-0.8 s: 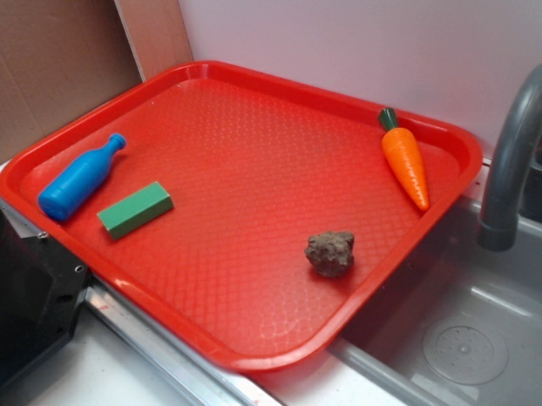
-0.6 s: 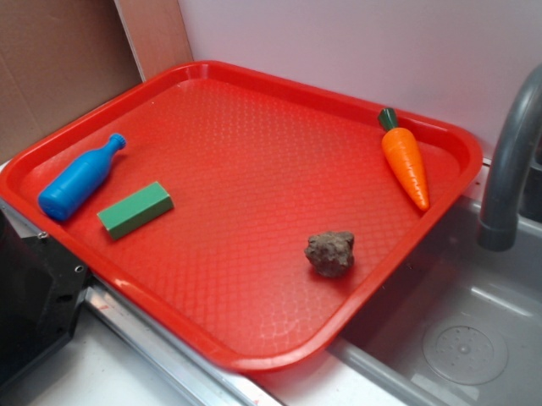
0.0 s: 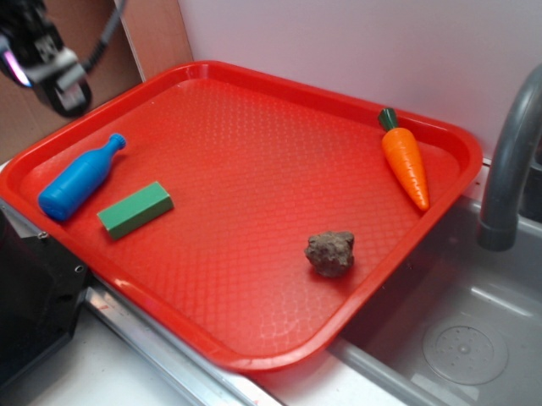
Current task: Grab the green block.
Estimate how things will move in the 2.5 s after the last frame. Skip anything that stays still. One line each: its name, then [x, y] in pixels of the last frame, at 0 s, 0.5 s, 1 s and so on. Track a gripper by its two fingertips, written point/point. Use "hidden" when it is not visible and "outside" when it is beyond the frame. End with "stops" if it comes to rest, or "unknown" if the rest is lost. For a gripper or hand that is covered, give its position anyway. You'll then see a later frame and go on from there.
green block: [135, 210] [135, 210] [135, 210] [119, 165] [92, 91] [70, 32]
robot's right gripper: [43, 81]/[79, 101] [103, 171]/[134, 200] [137, 202]/[162, 233] [152, 203]/[171, 226] [107, 153]/[129, 172] outside

